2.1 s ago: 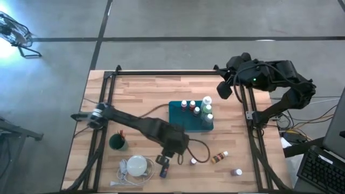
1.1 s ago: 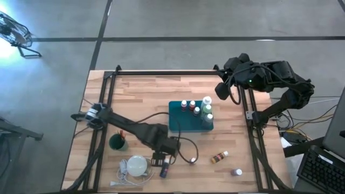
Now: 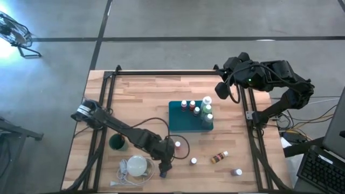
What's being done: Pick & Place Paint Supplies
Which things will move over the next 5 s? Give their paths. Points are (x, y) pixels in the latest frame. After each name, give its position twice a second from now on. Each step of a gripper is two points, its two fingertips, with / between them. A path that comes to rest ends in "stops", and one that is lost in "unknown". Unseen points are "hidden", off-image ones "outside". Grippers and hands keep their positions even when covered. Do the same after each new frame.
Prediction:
blue paint bottle with white cap: (165, 169) hidden hidden hidden hidden hidden hidden hidden hidden (167, 118) (167, 118)
robot's left gripper: (165, 154)/(169, 164) (159, 154)/(164, 164) (161, 159)/(166, 168) (162, 164)/(167, 173) (162, 165)/(169, 173) (163, 165)/(169, 173) (166, 166)/(169, 169) (167, 161)/(170, 164) (166, 142)/(168, 146) (166, 120)/(167, 124) (171, 115)/(171, 121)
robot's right gripper: (216, 72)/(216, 72) (217, 70)/(217, 70) (217, 69)/(217, 69) (217, 70)/(217, 70) (215, 72)/(215, 72) (214, 71)/(214, 71) (214, 71)/(214, 71) (215, 73)/(215, 73) (206, 85)/(206, 85) (192, 96)/(192, 93) (182, 112)/(182, 105)

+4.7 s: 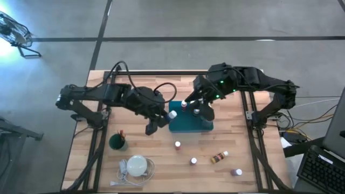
blue paint bottle with white cap: (167, 118) (168, 117) (169, 117) (170, 116) (171, 116) (171, 116) (171, 116) (171, 116) (182, 114) (193, 113) hidden
robot's left gripper: (169, 117)/(169, 122) (172, 116)/(171, 121) (172, 115)/(172, 120) (172, 114)/(172, 119) (173, 114)/(173, 119) (173, 114)/(173, 119) (173, 114)/(173, 119) (173, 114)/(173, 120) (166, 110)/(166, 122) (151, 82)/(155, 94) (148, 77)/(153, 89)
robot's right gripper: (186, 106)/(186, 101) (180, 114)/(179, 107) (176, 118)/(176, 111) (175, 117)/(175, 112) (175, 118)/(175, 112) (174, 118)/(174, 113) (174, 118)/(174, 112) (174, 117)/(174, 113) (185, 117)/(185, 113) (195, 114)/(196, 110) (194, 116)/(194, 111)

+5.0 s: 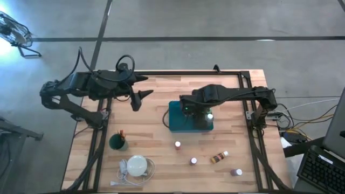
robot's right gripper: (194, 116)/(194, 111) (199, 121)/(198, 117) (197, 123)/(196, 119) (196, 123)/(195, 119) (196, 123)/(195, 119) (196, 124)/(195, 118) (195, 122)/(194, 116) (196, 113)/(195, 109) (206, 121)/(206, 120) (232, 145)/(232, 144) (240, 159)/(241, 159)

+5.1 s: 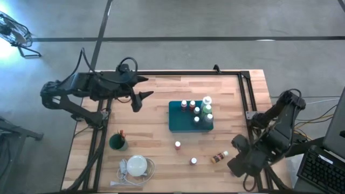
robot's left gripper: (148, 78)/(153, 90) (150, 84)/(155, 96) (131, 81)/(135, 93) (120, 85)/(125, 95) (120, 89)/(126, 98) (119, 87)/(125, 96) stops
robot's right gripper: (240, 163)/(241, 163) (237, 176)/(242, 173) (241, 179)/(249, 175) (239, 181)/(247, 178) (238, 179)/(246, 176) (235, 177)/(242, 174) (236, 175)/(242, 172) (237, 175)/(240, 173) (235, 178)/(239, 176) (219, 161)/(222, 158) (201, 130)/(203, 127)

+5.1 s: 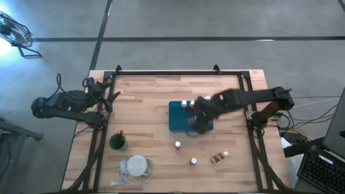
purple paint bottle with white cap: (193, 119) hidden hidden hidden hidden hidden hidden hidden (190, 112) stops
robot's right gripper: (198, 122)/(201, 119) (193, 101)/(194, 98) (186, 107)/(187, 104) (190, 110)/(191, 106) (190, 111)/(190, 108) (189, 112)/(189, 108) (187, 114)/(188, 107) (186, 109)/(187, 103) (194, 119)/(194, 115) (220, 141)/(220, 138) (205, 158)/(205, 152)

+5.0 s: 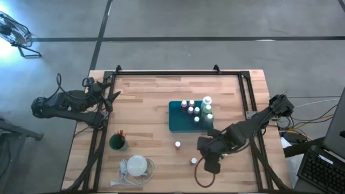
robot's right gripper: (205, 158)/(205, 152) (193, 161)/(195, 153) (189, 166)/(192, 156) (193, 164)/(195, 155) (192, 165)/(195, 156) (193, 162)/(197, 153) (194, 162)/(198, 154) (192, 164)/(197, 156) (192, 164)/(195, 157) stops

